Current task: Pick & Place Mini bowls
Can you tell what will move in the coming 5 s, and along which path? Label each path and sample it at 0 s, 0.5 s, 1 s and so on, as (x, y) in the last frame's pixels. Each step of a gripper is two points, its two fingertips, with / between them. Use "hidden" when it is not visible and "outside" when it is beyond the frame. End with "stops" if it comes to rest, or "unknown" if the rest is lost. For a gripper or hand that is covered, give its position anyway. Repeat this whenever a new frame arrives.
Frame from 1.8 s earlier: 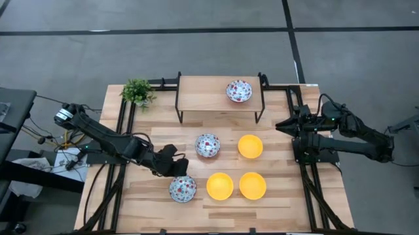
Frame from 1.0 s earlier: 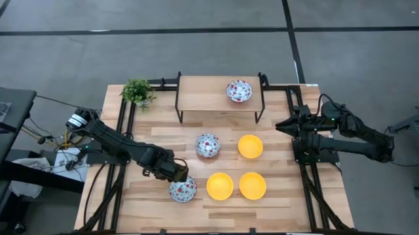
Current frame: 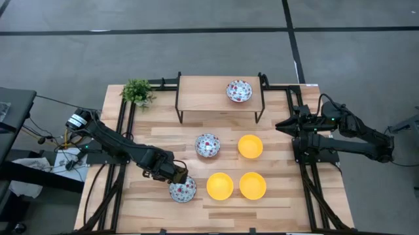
floral patterned mini bowl: (183, 189) (183, 189) (182, 189) (182, 188) (185, 182) (198, 162) (211, 133) (215, 109) (216, 91) stops
robot's left gripper: (168, 179)/(175, 180) (168, 182)/(174, 184) (168, 183)/(174, 185) (172, 185)/(172, 185) (173, 180)/(173, 180) (190, 160)/(191, 160) (203, 127)/(204, 127) (209, 98)/(210, 98) (205, 83)/(206, 84) stops
robot's right gripper: (275, 128)/(275, 126) (275, 128)/(275, 126) (275, 128)/(275, 126) (275, 128)/(275, 126) (275, 128)/(275, 126) (275, 128)/(275, 126) (275, 123)/(274, 120) (264, 116)/(264, 114) (253, 102)/(253, 100) (232, 96)/(233, 95) (226, 93)/(229, 89)

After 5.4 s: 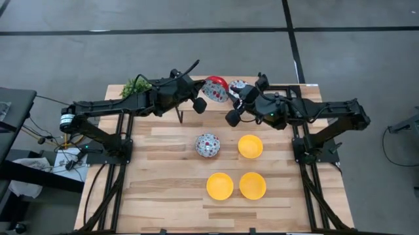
floral patterned mini bowl: (215, 89) (215, 88) (215, 88) (216, 88) (216, 88) (217, 89) (217, 89) (218, 91) (219, 92) (220, 94) (229, 89)
robot's left gripper: (205, 81)/(205, 81) (205, 80)/(205, 80) (205, 80)/(205, 81) (206, 81)/(206, 81) (206, 81)/(207, 82) (207, 82)/(207, 82) (208, 83)/(208, 83) (208, 82)/(208, 83) (208, 82)/(210, 85) (206, 80)/(210, 84) (192, 73)/(196, 78)
robot's right gripper: (227, 93)/(230, 89) (225, 95)/(228, 92) (226, 94)/(229, 91) (227, 93)/(229, 90) (229, 90)/(229, 90) (228, 91)/(228, 90) (225, 92)/(230, 88) (229, 84)/(231, 83) (231, 83)/(231, 83) (232, 86)/(232, 86) (237, 81)/(237, 81)

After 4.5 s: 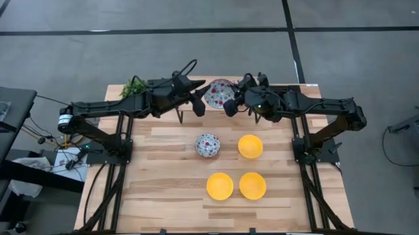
floral patterned mini bowl: (220, 94) (229, 89) (237, 84) (244, 81) (243, 84) (240, 86) (240, 87) stops
robot's left gripper: (206, 80)/(210, 84) (192, 73)/(196, 78) (182, 92)/(184, 98) (175, 99)/(177, 104) (179, 110)/(180, 116) (170, 110)/(171, 115) stops
robot's right gripper: (232, 86)/(232, 86) (237, 81)/(237, 81) (246, 76)/(246, 76) (251, 76)/(251, 76) (250, 77)/(250, 77) (246, 80)/(246, 80) stops

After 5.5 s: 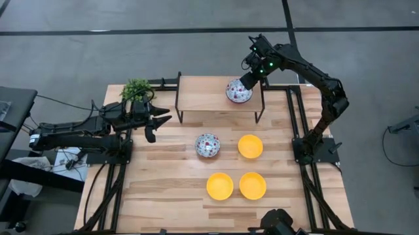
robot's left gripper: (171, 111)/(172, 116) (171, 111)/(172, 116) (174, 112)/(175, 117) (178, 122)/(178, 126) (192, 145)/(192, 150) (201, 147)/(204, 148) (202, 145)/(204, 145) (203, 134)/(205, 134) (196, 143)/(200, 143) (184, 153)/(189, 152) (184, 153)/(189, 152)
robot's right gripper: (245, 83)/(246, 82) (247, 80)/(249, 79) (257, 80)/(258, 78) (267, 92)/(269, 90) (276, 102)/(277, 101) (283, 107)/(283, 105) (282, 114)/(282, 112) (282, 115)/(282, 113) (285, 116)/(284, 113) (280, 124)/(280, 122) (275, 122)/(275, 120)

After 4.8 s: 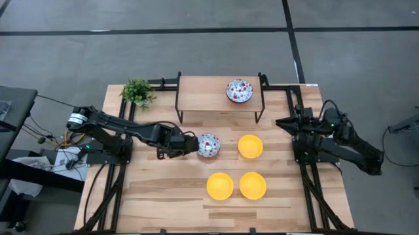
robot's left gripper: (183, 153)/(188, 152) (190, 149)/(195, 148) (192, 147)/(197, 145) (194, 148)/(199, 147) (197, 147)/(201, 146) (197, 146)/(201, 145) (194, 147)/(199, 146) (196, 145)/(200, 145) (199, 145)/(199, 145) (201, 144)/(201, 144) (203, 143)/(204, 143)

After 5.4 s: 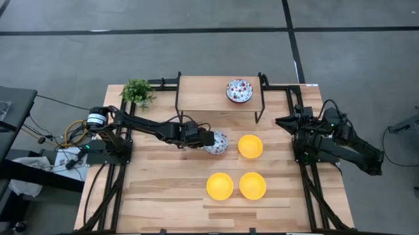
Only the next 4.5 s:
floral patterned mini bowl: (215, 142) (220, 141) (223, 138) (222, 132) stops
robot's left gripper: (204, 142)/(205, 142) (209, 140)/(209, 140) (213, 140)/(213, 140) (210, 127)/(210, 127) stops
robot's right gripper: (275, 122)/(275, 120) (272, 124)/(272, 123) (259, 131)/(259, 129) (251, 133)/(251, 129) (244, 129)/(245, 124) (237, 129)/(238, 124) (235, 127)/(237, 122) (233, 126)/(235, 122) (232, 125)/(234, 121) (229, 123)/(232, 120)

